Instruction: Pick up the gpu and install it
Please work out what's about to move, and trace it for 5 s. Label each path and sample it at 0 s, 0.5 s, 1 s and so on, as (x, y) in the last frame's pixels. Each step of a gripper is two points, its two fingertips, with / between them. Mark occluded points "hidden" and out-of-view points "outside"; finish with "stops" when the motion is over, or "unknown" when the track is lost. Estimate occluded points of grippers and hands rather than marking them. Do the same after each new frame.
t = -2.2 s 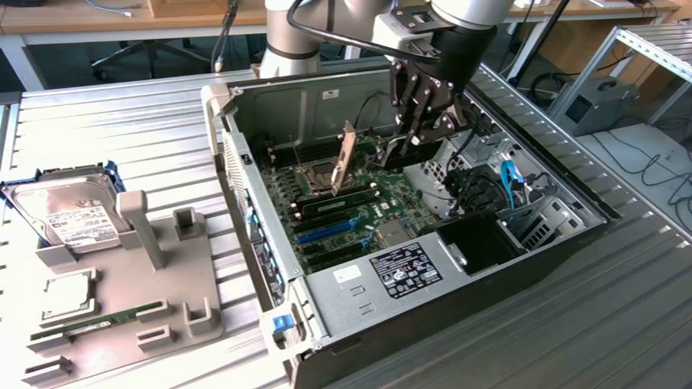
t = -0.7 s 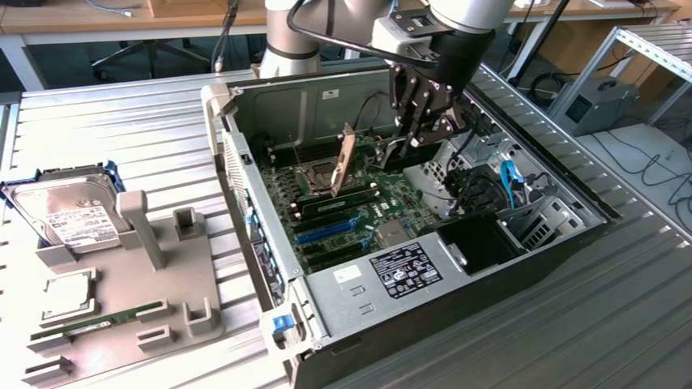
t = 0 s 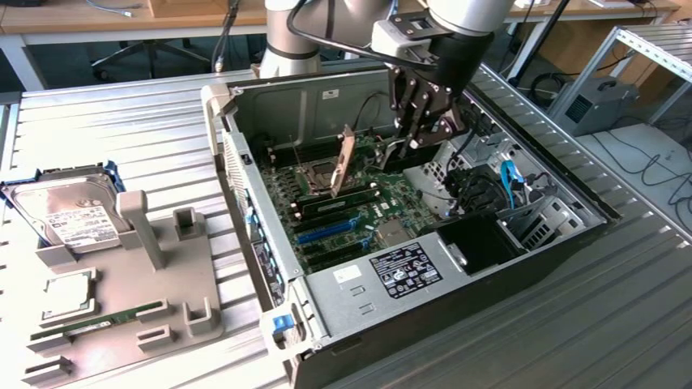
graphics card with metal bracket: (387, 159) (387, 160) (386, 162) (385, 165) (384, 167) (384, 168) stops
gripper: (400, 145)/(407, 153) (400, 145)/(406, 154) (400, 146)/(406, 154) (398, 151)/(404, 160) (397, 153)/(404, 161) (396, 157)/(402, 165) stops

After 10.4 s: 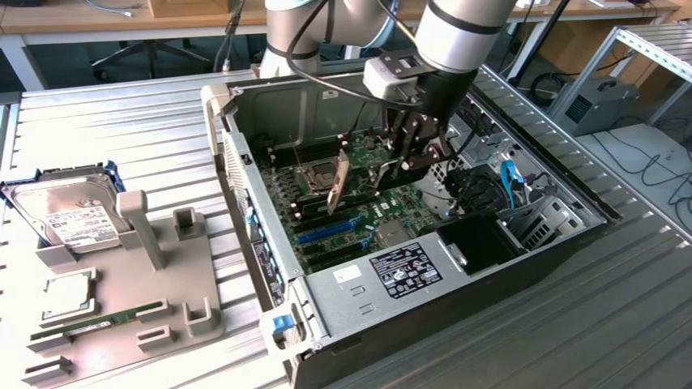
graphics card with metal bracket: (378, 178) (373, 182) (369, 186) (363, 190) (362, 190) (362, 190) (361, 190) stops
gripper: (393, 165)/(399, 173) (392, 167)/(398, 175) (389, 170)/(395, 179) (379, 175)/(384, 184) stops

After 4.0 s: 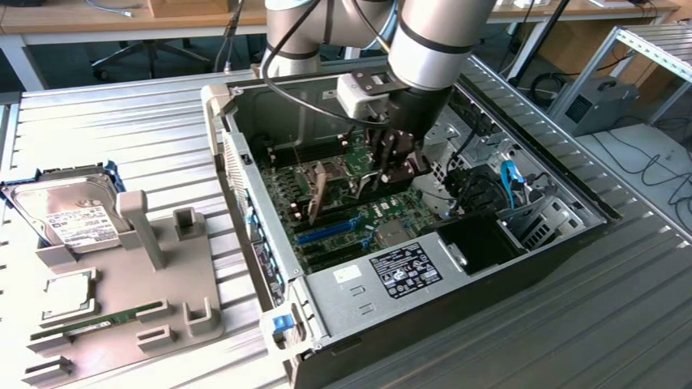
graphics card with metal bracket: (358, 191) (357, 192) (355, 192) (354, 192) (353, 192) (353, 193) (351, 194) (349, 195) (347, 196) stops
gripper: (375, 176)/(380, 185) (374, 177)/(380, 185) (374, 177)/(379, 185) (373, 178)/(378, 186) (370, 179)/(376, 187) (369, 179)/(374, 188) (368, 180)/(373, 188) (366, 180)/(371, 189) (364, 181)/(369, 190) stops

